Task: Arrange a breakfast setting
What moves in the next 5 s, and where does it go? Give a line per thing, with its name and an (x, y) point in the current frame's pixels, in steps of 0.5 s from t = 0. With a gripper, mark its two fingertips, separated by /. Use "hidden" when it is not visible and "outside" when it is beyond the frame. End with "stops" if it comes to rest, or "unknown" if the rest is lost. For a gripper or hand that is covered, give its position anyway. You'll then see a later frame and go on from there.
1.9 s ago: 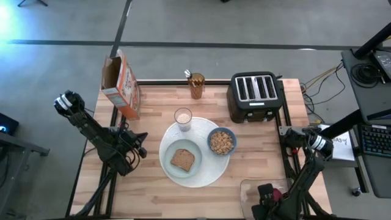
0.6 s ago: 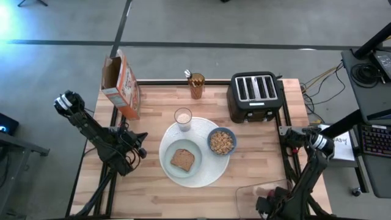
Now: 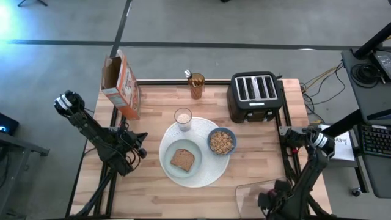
dark red fruit: (275, 194) (274, 190) (274, 190) (274, 191) (259, 183) (244, 174) (221, 157) (201, 142) (202, 147) (204, 135) hidden
robot's right gripper: (279, 219)/(280, 201) (280, 207)/(279, 190) (278, 204)/(276, 188) (280, 204)/(279, 192) (281, 211)/(280, 197) (263, 203)/(265, 190) (216, 171)/(218, 158) (195, 132)/(200, 121) (198, 150)/(201, 140) (203, 145)/(207, 134) (198, 121)/(204, 113)

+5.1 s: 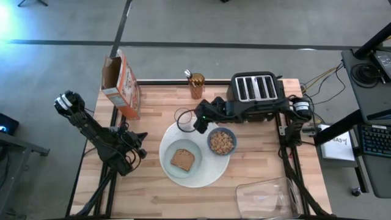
robot's left gripper: (148, 133)/(148, 133) (147, 133)/(148, 133) (147, 133)/(147, 133) (147, 133)/(147, 133) (147, 133)/(147, 133) (147, 133)/(147, 133) (147, 133)/(147, 133) (148, 133)/(148, 133) (145, 125)/(145, 125) (140, 122)/(140, 122) (142, 126)/(142, 126)
robot's right gripper: (197, 118)/(204, 110) (197, 121)/(203, 114) (197, 126)/(203, 119) (197, 131)/(203, 124) (197, 134)/(204, 125) (200, 126)/(207, 116) (199, 111)/(207, 98) (194, 92)/(203, 83) (195, 82)/(205, 75) (194, 77)/(203, 70) (194, 76)/(204, 70)

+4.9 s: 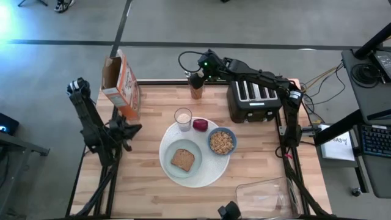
robot's left gripper: (142, 125)/(142, 125) (143, 129)/(143, 129) (144, 133)/(144, 133) stops
robot's right gripper: (194, 76)/(204, 70) (194, 76)/(204, 70) (192, 74)/(202, 69) (183, 75)/(193, 71) (183, 75)/(194, 71) (188, 76)/(198, 71) (186, 73)/(196, 68) (186, 73)/(196, 68) (187, 72)/(193, 69) (182, 75)/(191, 71) (183, 74)/(191, 70)

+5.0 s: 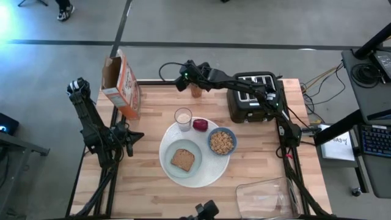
spoon with teal handle: (192, 82) (192, 82) (192, 82) hidden hidden hidden hidden hidden (183, 87) (186, 86) (189, 98)
amber cup: (195, 84) (195, 84) (195, 84) (194, 83) (195, 82) (195, 82) (194, 82) (192, 84) (183, 89) stops
robot's right gripper: (183, 74)/(191, 70) (185, 74)/(192, 71) (187, 74)/(191, 72) (181, 80)/(190, 75) (184, 76)/(191, 72) (183, 76)/(190, 72) (183, 77)/(191, 73) (184, 74)/(188, 72) (186, 73)/(186, 73) (189, 66)/(189, 66) (194, 74)/(194, 74)

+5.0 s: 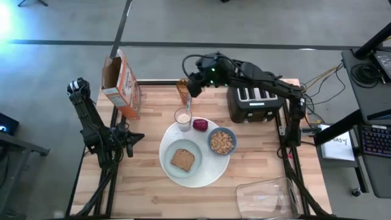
spoon with teal handle: (189, 98) (201, 147) (204, 158) (207, 169) (210, 180) (210, 178) (211, 176) (211, 174) (211, 174) stops
robot's right gripper: (194, 74)/(194, 74) (196, 122)/(196, 122) (202, 154)/(202, 154) (201, 162)/(201, 162) (204, 165)/(204, 165) (205, 159)/(205, 159) (205, 157)/(205, 157) (204, 158)/(204, 158) (203, 157)/(205, 155) (199, 157)/(203, 154) (205, 155)/(207, 150)

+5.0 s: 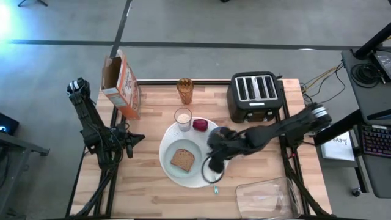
robot's right gripper: (205, 155)/(207, 150) (227, 139)/(228, 134) (233, 135)/(233, 131) (235, 126)/(236, 121) (241, 117)/(242, 113) (241, 116)/(243, 112) (249, 107)/(251, 103) (253, 99)/(256, 96) stops

